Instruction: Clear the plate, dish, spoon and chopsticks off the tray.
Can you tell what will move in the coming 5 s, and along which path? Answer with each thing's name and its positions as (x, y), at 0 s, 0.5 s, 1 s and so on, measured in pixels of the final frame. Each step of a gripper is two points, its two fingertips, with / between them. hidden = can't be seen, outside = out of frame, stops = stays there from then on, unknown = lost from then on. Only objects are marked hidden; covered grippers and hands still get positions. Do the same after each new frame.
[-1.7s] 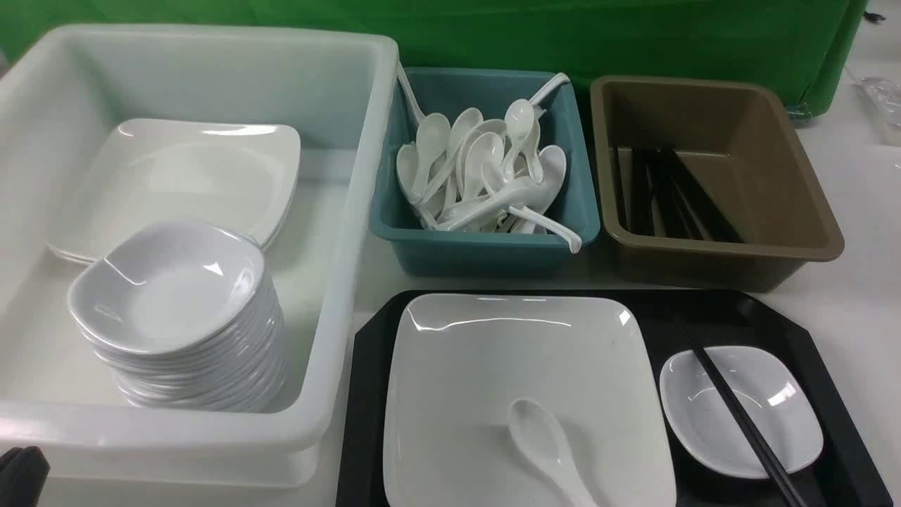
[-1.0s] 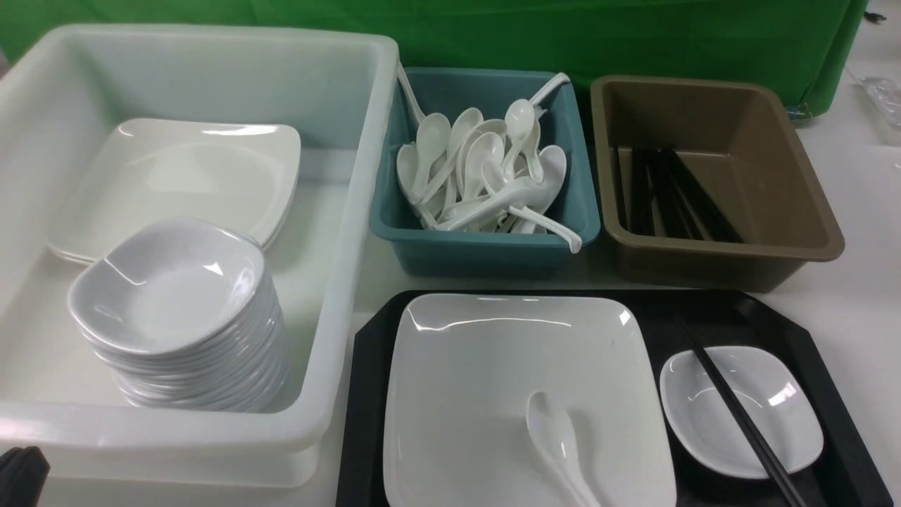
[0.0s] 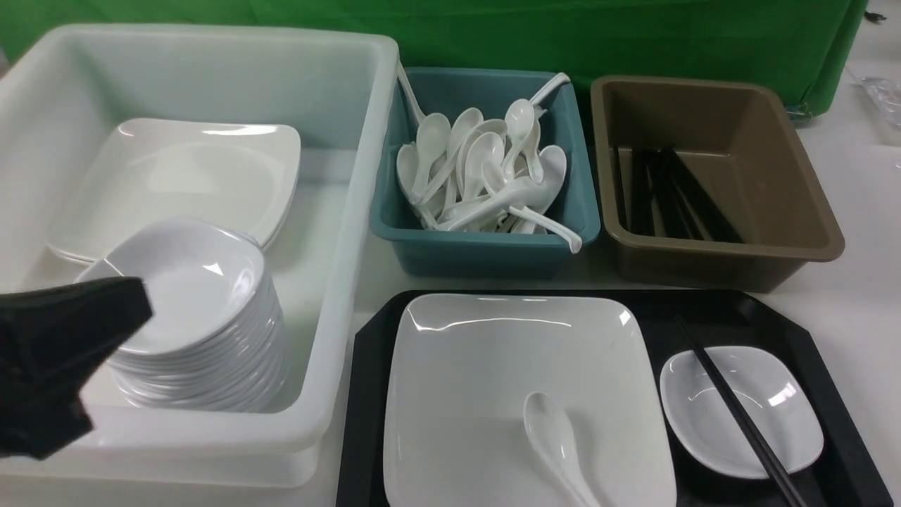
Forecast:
black chopsticks: (750, 430) (750, 430) (750, 430) (753, 425) (758, 418) (762, 411) (752, 173) (683, 171) (662, 194) stops
small white dish: (741, 411) (741, 411) (741, 411) (741, 411) (741, 411) (741, 411) (741, 411) (741, 411) (741, 411) (748, 412) (761, 414)
robot's left gripper: (133, 304)/(135, 304) (287, 330)/(289, 332) (307, 344)/(309, 345) (311, 377)/(312, 379) (294, 372)/(296, 374) (294, 369)/(295, 371) (275, 324)/(277, 327) (272, 332)/(274, 335) (273, 337)/(275, 339) (278, 351)/(280, 354) (278, 351)/(280, 354)
robot's right gripper: outside outside outside (766, 453)/(800, 437) (723, 424)/(759, 412) (740, 441)/(751, 436) (723, 130)/(736, 129) (677, 104)/(722, 102) (745, 290)/(765, 275) (712, 468)/(741, 420) (709, 450)/(726, 422)

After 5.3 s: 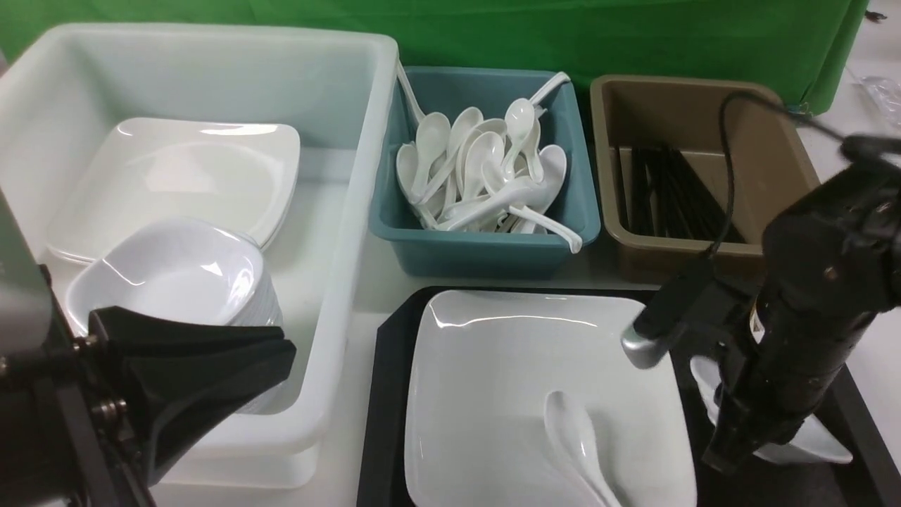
small white dish: (769, 415) (412, 197) (173, 279) (166, 282) stops
white soup spoon: (580, 448) (580, 448) (576, 449) (579, 448) (574, 450) (581, 448) hidden (577, 453) (577, 453) (591, 451) (608, 373)
robot's left gripper: (279, 353)/(281, 356) outside outside outside (241, 394)/(243, 396) (482, 450)/(482, 450) (594, 487)/(624, 500) (557, 487)/(620, 502) (564, 470)/(609, 483) (576, 464)/(615, 476) (605, 356)/(612, 359)
robot's right gripper: (736, 428)/(740, 421) (325, 220)/(326, 209) (178, 310)/(177, 300) (274, 338)/(266, 262) (599, 310)/(606, 296) outside outside outside outside outside outside

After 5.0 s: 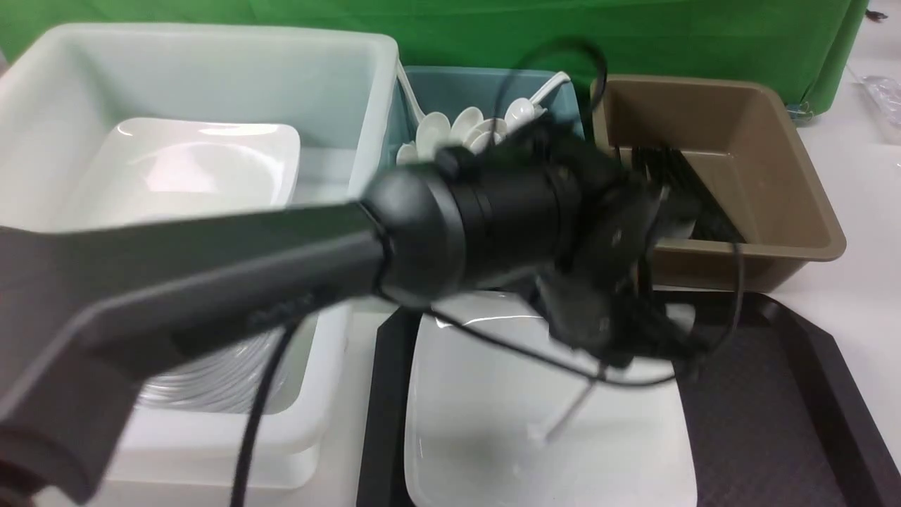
white soup spoon: (608, 373) (486, 87) (445, 138) (421, 169) stops
white square plate: (549, 406) (549, 406) (549, 406) (549, 406) (548, 406) (546, 406) (547, 418) (549, 433) (465, 381) (324, 284) (183, 187)
robot's left gripper: (605, 356)/(612, 359) (477, 73)/(483, 75) (426, 83)/(477, 90) (539, 343)/(539, 345) (448, 501)/outside (452, 475)/outside (435, 471)/(420, 506) (478, 483)/(476, 493) (476, 487)/(475, 493) (342, 189)/(343, 197) (159, 126)/(161, 129)
robot's right gripper: outside outside outside outside outside outside outside outside outside (862, 323)/(865, 321) (765, 303)/(768, 301)

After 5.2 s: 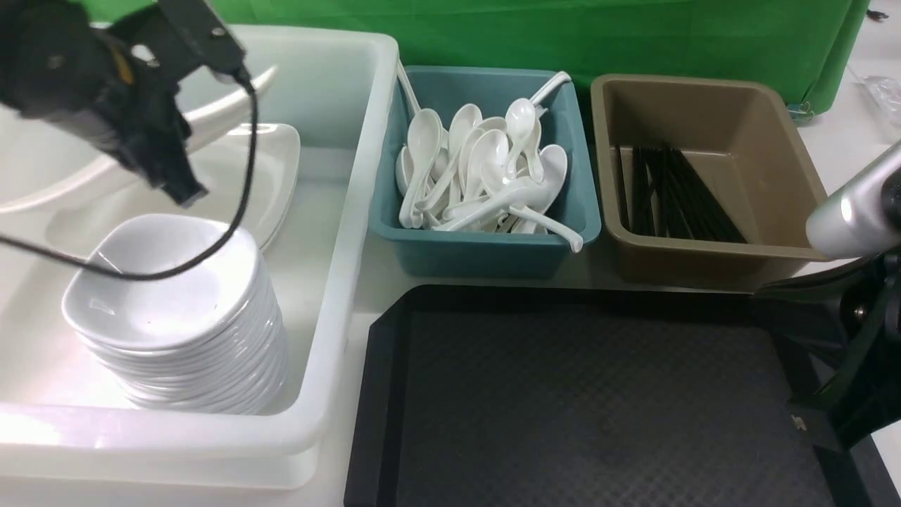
white square plate: (127, 148) (138, 152) (152, 163) (166, 184) stops
robot's left gripper: (170, 135)/(173, 138) (185, 149)/(187, 152) (189, 153)/(207, 173) (175, 128)/(213, 165) (192, 20)/(195, 21) outside/(1, 244) (68, 340)/(70, 341) (96, 382)/(98, 383) (97, 383)/(98, 384) (96, 383)/(98, 384) (16, 380)/(18, 380)
robot's right gripper: (765, 303)/(768, 301) (766, 305)/(768, 302) (779, 326)/(782, 324) (783, 346)/(786, 343) (783, 346)/(785, 344) (775, 341)/(784, 336) (789, 328)/(803, 320) outside outside stops

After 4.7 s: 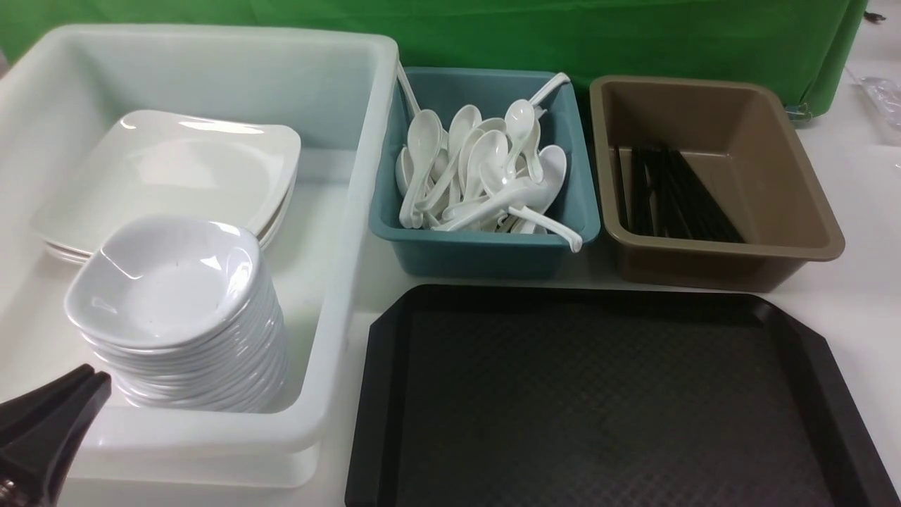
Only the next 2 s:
robot's left gripper: (96, 383)/(98, 385) (26, 440)/(28, 440) (47, 466)/(49, 466) stops

